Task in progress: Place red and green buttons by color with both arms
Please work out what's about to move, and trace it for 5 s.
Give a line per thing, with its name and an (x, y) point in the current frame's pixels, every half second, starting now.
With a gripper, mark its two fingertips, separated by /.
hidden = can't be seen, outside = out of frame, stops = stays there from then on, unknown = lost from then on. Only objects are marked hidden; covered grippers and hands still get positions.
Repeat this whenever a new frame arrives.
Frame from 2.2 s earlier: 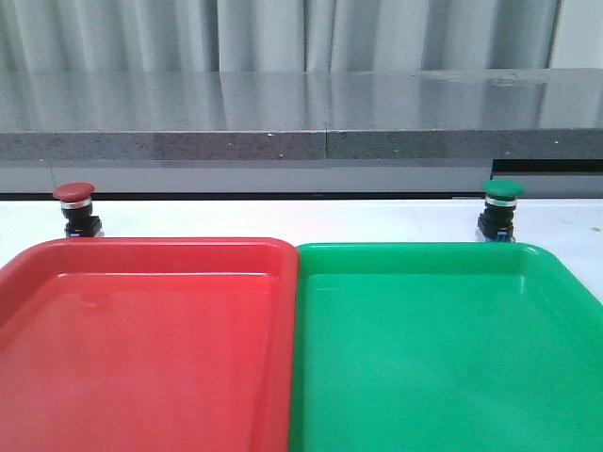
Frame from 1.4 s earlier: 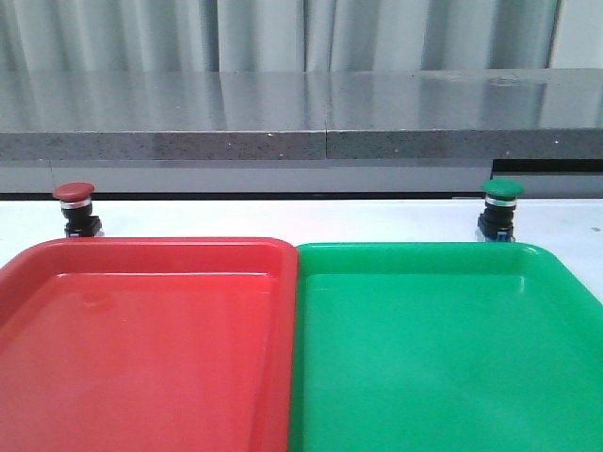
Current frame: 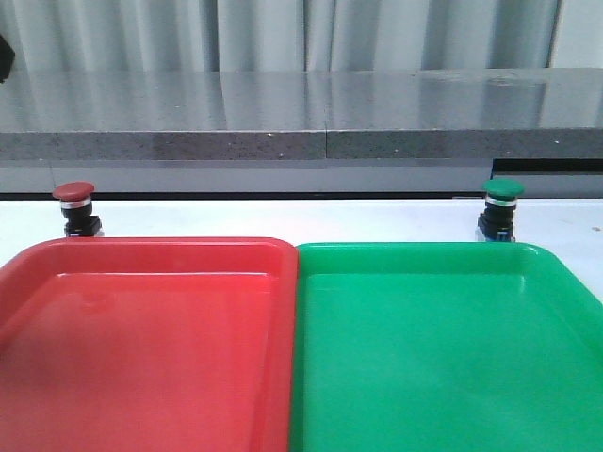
red push button: (79, 214) (79, 214) (79, 214) (77, 187) (74, 159) (75, 149) (87, 208) (89, 276) (93, 289) (97, 303) (98, 308)
robot's left gripper: outside (9, 123)/(72, 119) (31, 197)/(89, 194) (57, 212)/(111, 210) (70, 210)/(99, 208) (59, 122)/(90, 119) (75, 188)/(109, 187) (79, 266)/(116, 261) (84, 299)/(121, 295) (70, 304)/(137, 295) (50, 215)/(118, 202)

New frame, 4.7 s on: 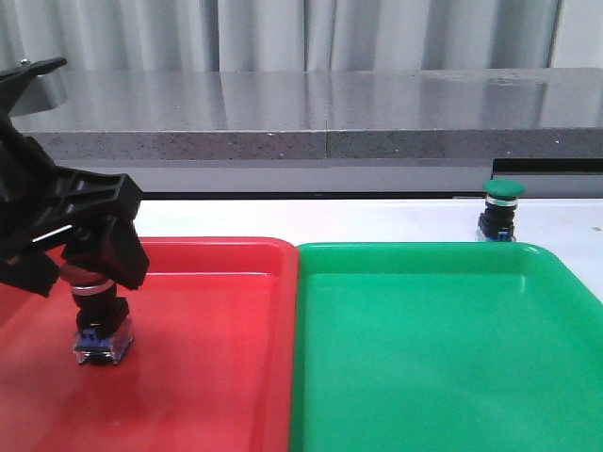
robot's left gripper: (69, 302)/(137, 294) (0, 130)/(41, 118) outside outside stops

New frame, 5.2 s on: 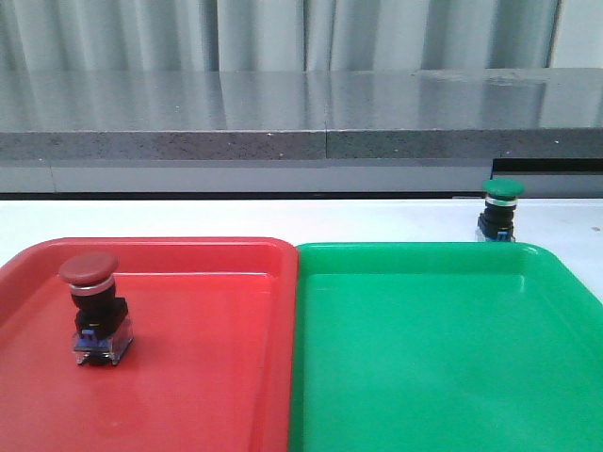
green push button: (499, 213) (499, 213) (499, 213) (500, 213) (502, 183) (486, 181) (448, 274) (440, 301) (432, 300) stops
robot's right gripper: outside (558, 81)/outside (497, 137)/(564, 140) (474, 196)/(537, 198) (484, 195)/(524, 196) (453, 118)/(500, 119) (421, 258)/(475, 253) (413, 277)/(466, 273) (394, 275)/(473, 271) (433, 145)/(518, 152) outside

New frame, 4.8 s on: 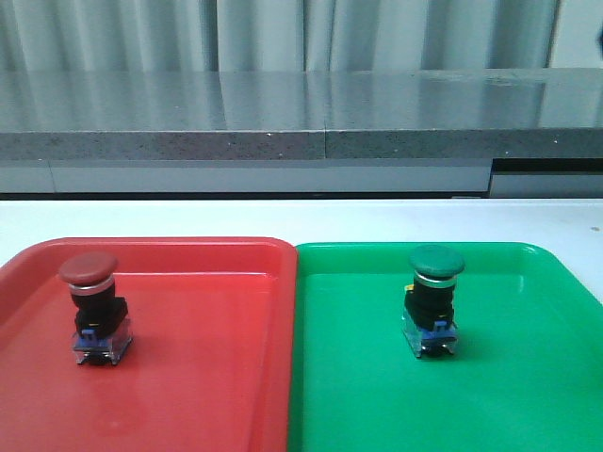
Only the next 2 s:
robot's right gripper: (601, 52)/outside outside stops

